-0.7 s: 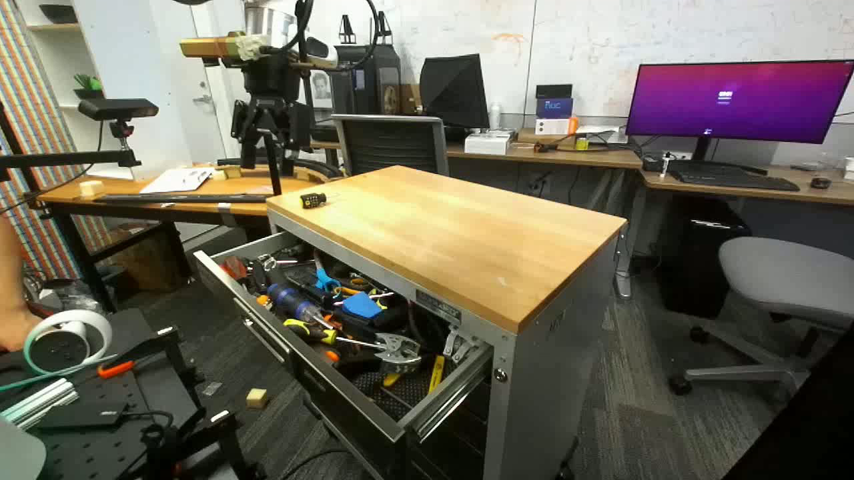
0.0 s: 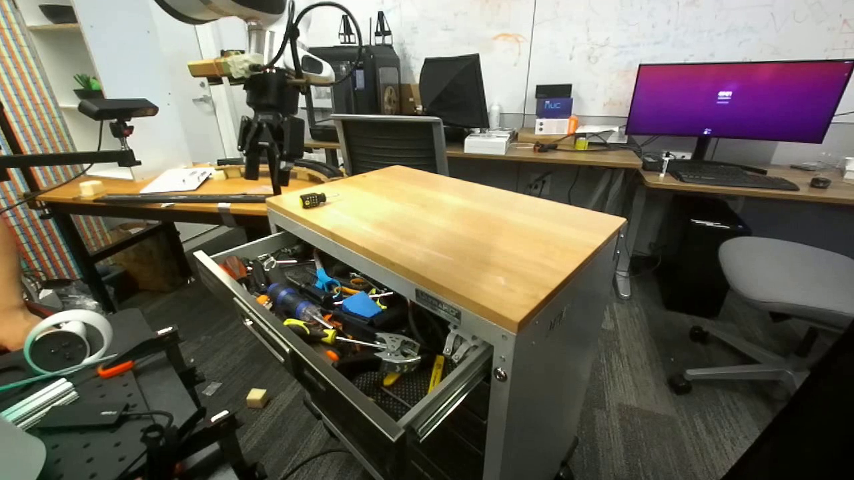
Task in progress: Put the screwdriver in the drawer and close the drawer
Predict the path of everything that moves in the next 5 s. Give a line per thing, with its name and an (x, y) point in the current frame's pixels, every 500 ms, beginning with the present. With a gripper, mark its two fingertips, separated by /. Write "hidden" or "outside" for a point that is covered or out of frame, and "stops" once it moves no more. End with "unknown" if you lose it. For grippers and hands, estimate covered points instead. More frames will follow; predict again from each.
stubby black screwdriver: (315, 200) (315, 200) (315, 200) (317, 200) (312, 205) (283, 219) (267, 232) (269, 246) (272, 260) (283, 261) hidden
metal tool drawer: (339, 328) (339, 328) (339, 328) (339, 328) (339, 328) (339, 328) (339, 328) (339, 328) (339, 328) (350, 325) (370, 316)
gripper: (283, 187)/(254, 182) (284, 213)/(265, 207) (302, 200)/(290, 197) (322, 205)/(314, 204) (320, 211)/(316, 211) (280, 229)/(278, 229) (265, 229)/(257, 231) (245, 242)/(229, 245) (205, 292)/(186, 287) (213, 304)/(208, 302) (255, 286)/(255, 286)

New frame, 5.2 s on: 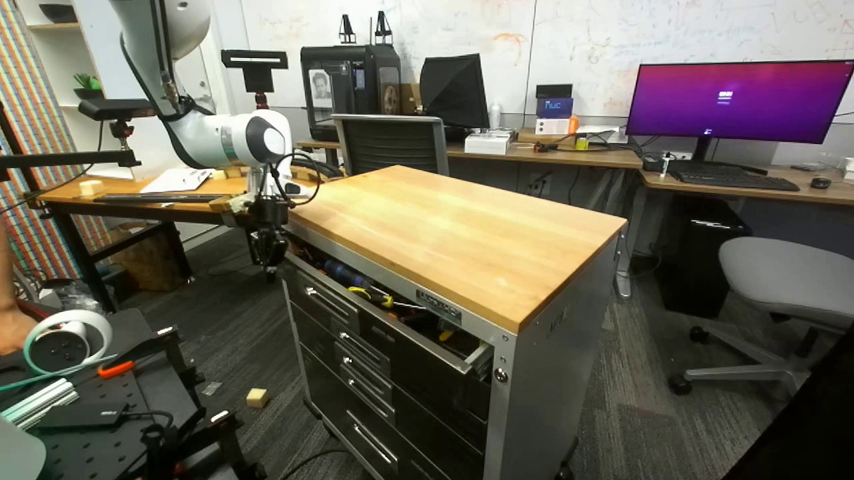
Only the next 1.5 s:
gripper: (271, 284)/(270, 284) (289, 278)/(289, 278) (303, 268)/(302, 268) (303, 265)/(302, 265)

